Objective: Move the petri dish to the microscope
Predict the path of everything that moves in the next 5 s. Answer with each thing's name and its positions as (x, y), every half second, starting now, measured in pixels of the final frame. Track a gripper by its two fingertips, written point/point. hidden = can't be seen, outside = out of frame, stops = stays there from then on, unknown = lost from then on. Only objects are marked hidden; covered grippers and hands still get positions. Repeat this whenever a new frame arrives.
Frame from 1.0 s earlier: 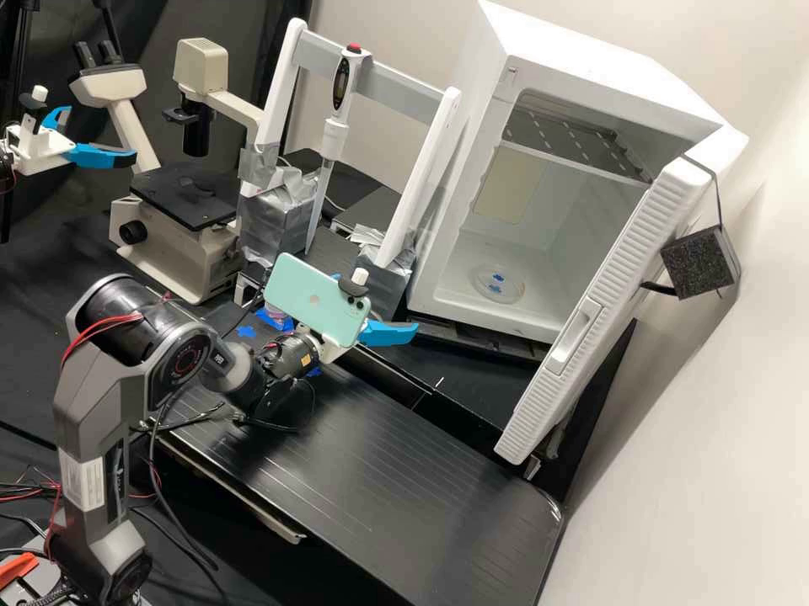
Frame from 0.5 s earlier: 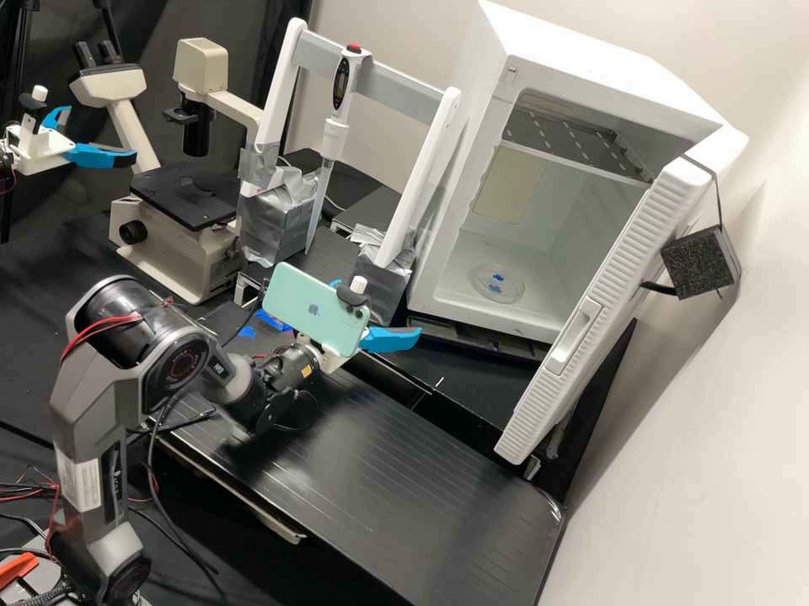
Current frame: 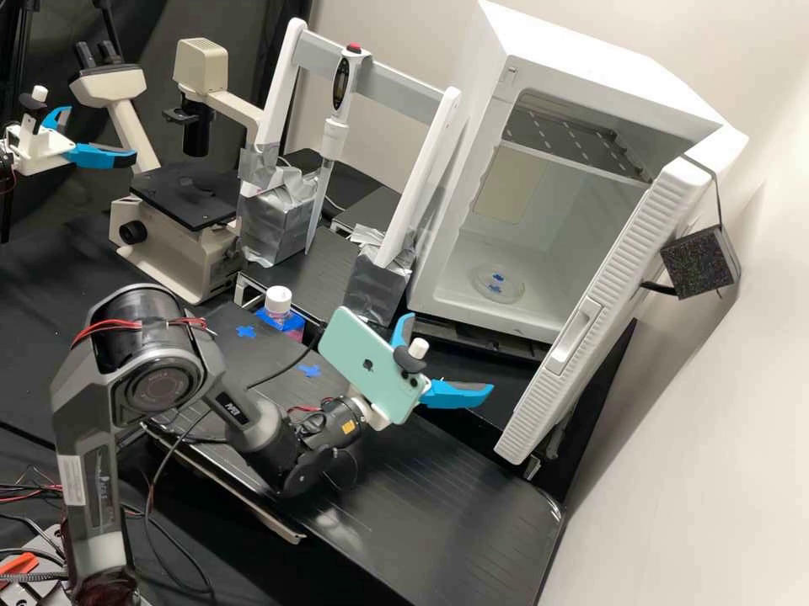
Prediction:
robot's right gripper: (494, 392)/(418, 319) (552, 341)/(465, 276) (550, 300)/(463, 253) (557, 292)/(471, 252) (551, 301)/(468, 264) (552, 307)/(471, 269) (555, 306)/(473, 268) (538, 293)/(495, 273) stops

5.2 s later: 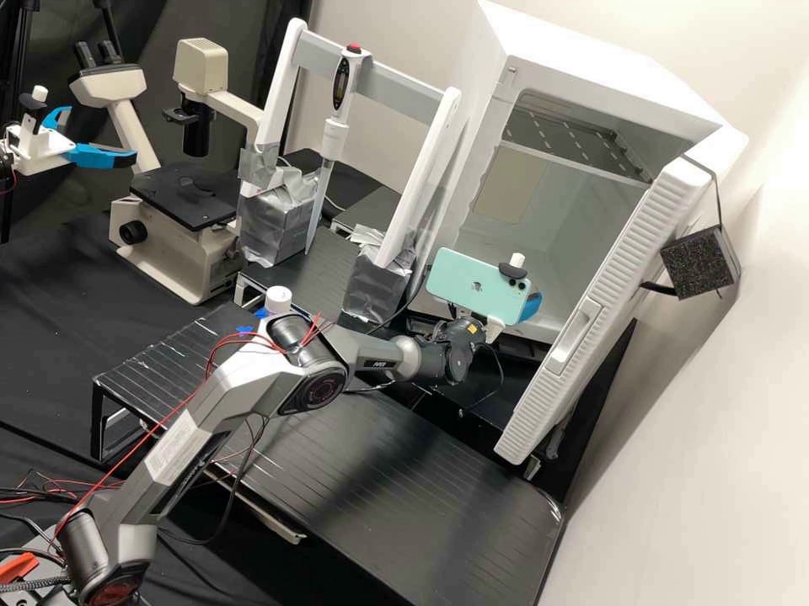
clear petri dish: hidden hidden hidden (431, 291) (316, 250) (203, 201) (138, 164) hidden hidden hidden hidden
robot's right gripper: (538, 299)/(496, 279) (559, 322)/(516, 298) (540, 310)/(493, 286) (484, 320)/(434, 296) (377, 276)/(321, 260) (219, 200)/(153, 202) (177, 149)/(113, 153) (205, 154)/(149, 153) (213, 181)/(162, 180) (216, 189)/(167, 188) (237, 193)/(143, 191)

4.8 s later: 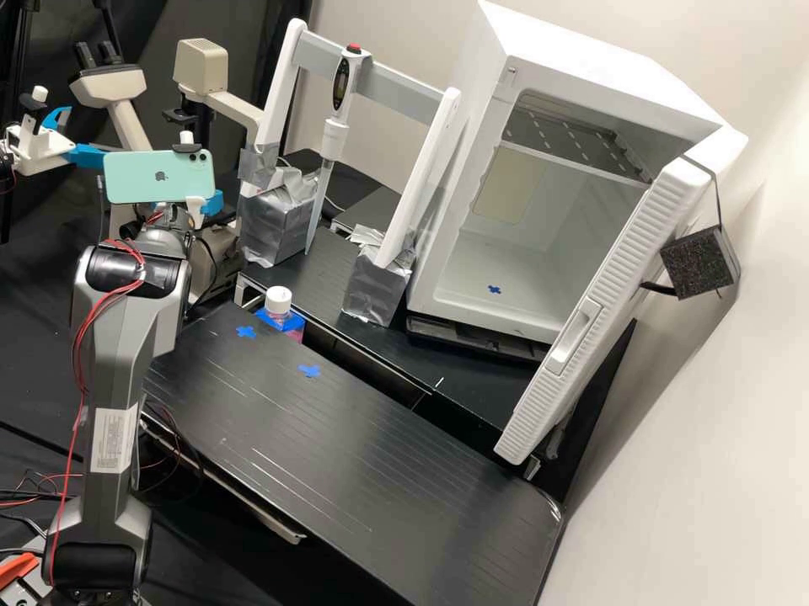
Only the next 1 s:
robot's right gripper: (237, 194)/(143, 192) (231, 196)/(137, 194) (237, 187)/(125, 176)

